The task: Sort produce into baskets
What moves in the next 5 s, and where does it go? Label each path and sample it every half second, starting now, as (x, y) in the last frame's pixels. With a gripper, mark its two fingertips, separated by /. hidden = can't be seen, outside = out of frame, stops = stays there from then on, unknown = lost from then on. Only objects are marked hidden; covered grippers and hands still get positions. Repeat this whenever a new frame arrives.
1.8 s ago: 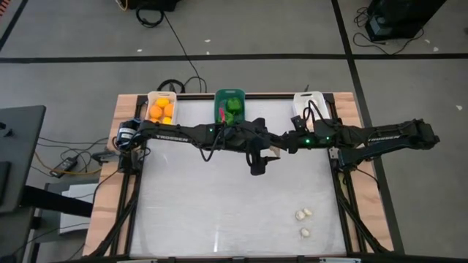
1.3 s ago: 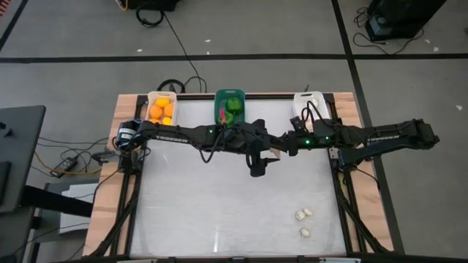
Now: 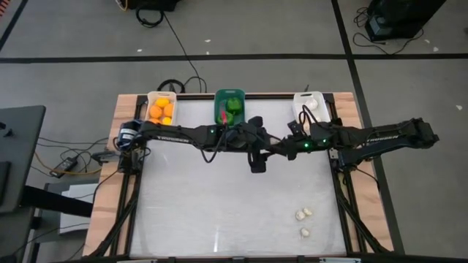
tan onion: (274, 143) hidden hidden hidden hidden hidden (302, 115) stops
white garlic bulb: (300, 216) (300, 216) (300, 216) (300, 216) (300, 216) (300, 216) (300, 215) (300, 215) (300, 214) (303, 202) (301, 183)
white garlic bulb: (308, 212) (308, 212) (308, 212) (308, 212) (308, 212) (308, 212) (308, 212) (308, 212) (308, 212) (311, 207) (314, 203)
robot's left gripper: (276, 136)/(277, 149) (260, 102)/(266, 122) (247, 112)/(247, 128) (244, 118)/(245, 133) (248, 125)/(248, 142) (273, 153)/(271, 171) (292, 191)/(290, 207) (304, 204)/(302, 220) (302, 211)/(300, 223) (304, 209)/(303, 217) (301, 182)/(301, 189)
robot's right gripper: (266, 149)/(266, 149) (271, 119)/(273, 119) (302, 113)/(305, 115) (308, 116)/(315, 121) (291, 110)/(300, 112) (289, 146)/(295, 143) (311, 156)/(316, 153) (311, 158)/(316, 155) (311, 157)/(316, 154) (311, 157)/(316, 154) (311, 153)/(316, 150)

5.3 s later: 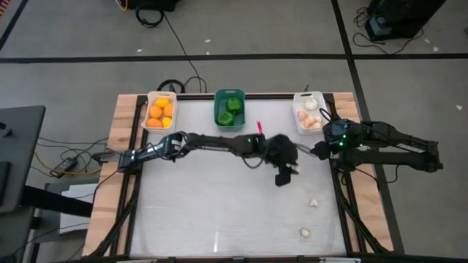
white garlic bulb: (295, 169) (292, 140) (292, 139) hidden hidden hidden hidden hidden hidden (301, 121) (301, 121)
robot's left gripper: (298, 167)/(298, 174) (294, 137)/(296, 145) (298, 135)/(299, 143) (299, 136)/(300, 144) (284, 129)/(291, 140) (268, 126)/(274, 138) (248, 121)/(253, 134) (243, 131)/(247, 144) (261, 137)/(264, 151) (262, 146)/(266, 158) (255, 160)/(260, 172)
robot's right gripper: (310, 152)/(316, 150) (302, 144)/(306, 143) (296, 140)/(300, 139) (296, 142)/(298, 142) (297, 126)/(300, 126) (307, 106)/(311, 108) (308, 110)/(313, 111) (308, 111)/(316, 112) (288, 121)/(293, 119) (300, 165)/(301, 161) (313, 185)/(315, 178)

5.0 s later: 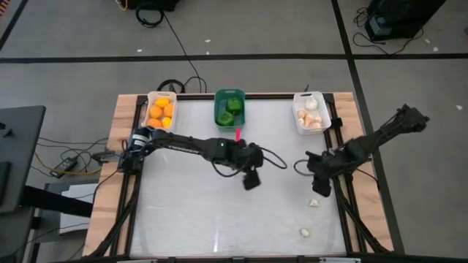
white garlic bulb: (314, 203) (314, 203) (314, 203) hidden hidden hidden hidden hidden (309, 124) (309, 124) hidden
robot's left gripper: (255, 160)/(260, 172) (228, 138)/(231, 150) (218, 138)/(221, 150) (208, 156)/(211, 167) (214, 158)/(218, 167) (220, 159)/(223, 168) (221, 159)/(224, 168) (222, 156)/(225, 166) (226, 147)/(230, 157) (233, 138)/(237, 150) (233, 138)/(237, 150)
robot's right gripper: (313, 185)/(315, 178) (313, 203)/(316, 193) (315, 208)/(318, 198) (313, 206)/(315, 200) (296, 196)/(298, 193) (285, 157)/(288, 155) (291, 125)/(294, 123) (304, 112)/(311, 111) (298, 104)/(309, 101) (273, 83)/(278, 73) (266, 158)/(263, 149)

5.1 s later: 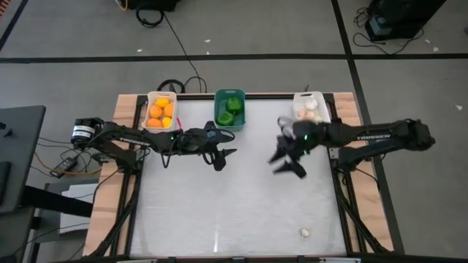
robot's left gripper: (233, 138)/(237, 150) (233, 138)/(237, 149) (233, 137)/(237, 149) (233, 138)/(237, 149) (234, 140)/(237, 151) (228, 137)/(232, 149) (208, 130)/(211, 142) (210, 137)/(211, 149) (210, 128)/(213, 140) (209, 117)/(213, 127) (190, 108)/(194, 116)
robot's right gripper: (273, 173)/(268, 163) (304, 207)/(299, 196) (315, 235)/(307, 223) (307, 240)/(300, 229) (305, 236)/(300, 229) (285, 212)/(283, 204) (256, 140)/(261, 135) (281, 110)/(288, 108) (300, 109)/(308, 108) (273, 107)/(279, 104) (258, 142)/(258, 141)

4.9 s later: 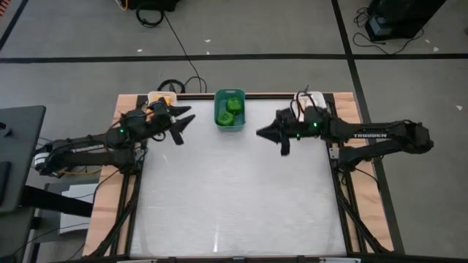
robot's left gripper: (193, 108)/(197, 116) (195, 124)/(196, 126) (193, 138)/(193, 138) (194, 143)/(194, 143) (186, 144)/(186, 144) (184, 147)/(184, 147) stops
robot's right gripper: (257, 132)/(256, 131) (283, 155)/(282, 155) (313, 139)/(313, 139) (304, 141)/(304, 141) (305, 138)/(305, 138) (302, 142)/(302, 142) (299, 148)/(299, 148) (295, 152)/(295, 152) (292, 155)/(292, 155) stops

